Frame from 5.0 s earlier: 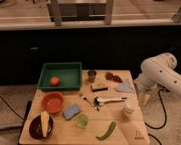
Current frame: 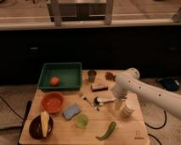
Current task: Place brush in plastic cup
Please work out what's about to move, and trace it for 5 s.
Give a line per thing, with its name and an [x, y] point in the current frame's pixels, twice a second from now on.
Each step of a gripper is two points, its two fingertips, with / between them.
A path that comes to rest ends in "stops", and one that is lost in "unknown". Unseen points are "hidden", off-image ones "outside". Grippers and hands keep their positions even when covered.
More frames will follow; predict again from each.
white dish brush with black bristles: [109, 100] [109, 100] [109, 100] [109, 100] [109, 101] [109, 101] [109, 103] [109, 105] stops
robot's right gripper: [117, 108]/[112, 91] [116, 109]/[111, 92] [116, 110]/[111, 94] [116, 112]/[112, 95] [116, 111]/[113, 97] [117, 110]/[114, 97] [117, 109]/[115, 98] [118, 106]/[117, 99] [118, 105]/[117, 99] [119, 106]/[116, 94] [120, 109]/[115, 92]

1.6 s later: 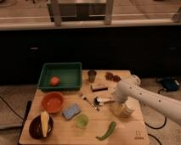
white dish brush with black bristles: [109, 100] [109, 101] [109, 102] [109, 104] stops
robot's right gripper: [116, 112]/[112, 95] [117, 112]/[113, 96] [117, 109]/[114, 98] [117, 110]/[115, 98] [118, 106]/[117, 99] [119, 104]/[117, 98] [120, 107]/[116, 93] [119, 110]/[114, 92] [117, 111]/[112, 94] [115, 109]/[113, 99] [115, 103]/[115, 102]

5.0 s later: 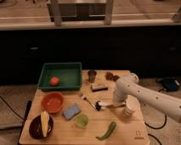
white dish brush with black bristles: [109, 105] [112, 100] [113, 96] [110, 92] [108, 91] [105, 92] [102, 92] [100, 92] [98, 93] [97, 93] [95, 93]
robot's right gripper: [115, 103]/[115, 102] [116, 100]/[116, 99] [117, 94]/[116, 93] [113, 92]/[112, 90] [109, 92]/[109, 90] [108, 92]/[107, 91] [106, 92]/[105, 90] [103, 92]/[102, 90] [101, 91]/[100, 90] [98, 92]/[97, 91] [95, 93]/[95, 92]

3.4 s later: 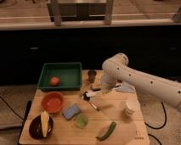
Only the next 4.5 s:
white dish brush with black bristles: [100, 92] [98, 93] [97, 93] [96, 93] [94, 94] [93, 94] [92, 94] [90, 95] [89, 95] [87, 95]
robot's right gripper: [104, 92]/[103, 90] [101, 91]/[100, 90] [98, 92]/[97, 91] [96, 93]/[95, 92] [94, 94]/[93, 93] [93, 95]/[92, 93] [92, 94]/[91, 93] [92, 94]/[91, 93] [91, 93]/[90, 92] [90, 93]/[89, 92]

